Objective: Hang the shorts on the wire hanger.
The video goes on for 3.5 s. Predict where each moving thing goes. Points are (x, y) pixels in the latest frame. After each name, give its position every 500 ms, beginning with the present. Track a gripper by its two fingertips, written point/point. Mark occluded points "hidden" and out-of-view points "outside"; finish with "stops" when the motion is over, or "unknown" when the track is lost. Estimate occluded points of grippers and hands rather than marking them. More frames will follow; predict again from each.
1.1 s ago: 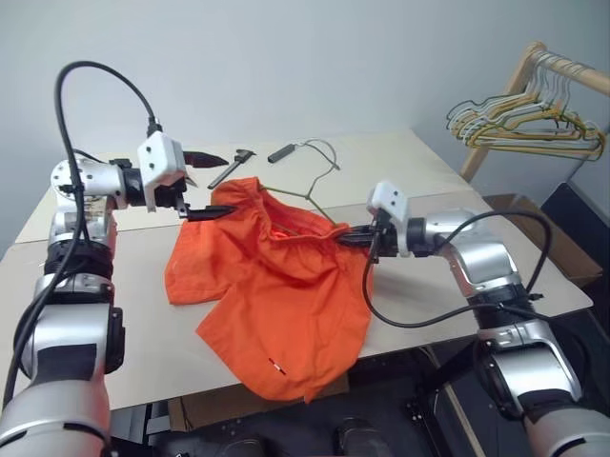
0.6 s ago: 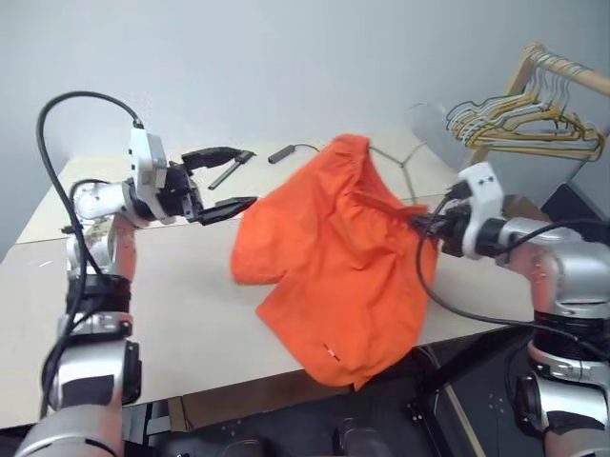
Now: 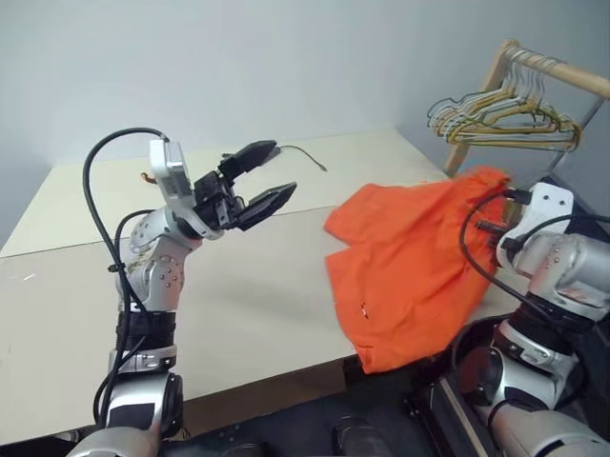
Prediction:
orange shorts: (416, 265) (498, 235) (515, 235) (517, 243) (517, 248) (517, 248) (530, 249) (559, 283)
left gripper: (276, 143)/(296, 184) (285, 156)/(305, 198) (285, 161)/(306, 202) (286, 163)/(306, 206) (286, 161)/(306, 205) (283, 158)/(304, 203) (216, 189)/(245, 224) (193, 239)/(225, 267)
right gripper: (476, 227)/(478, 223) outside outside outside outside outside (384, 127)/(445, 98) (336, 214)/(368, 180)

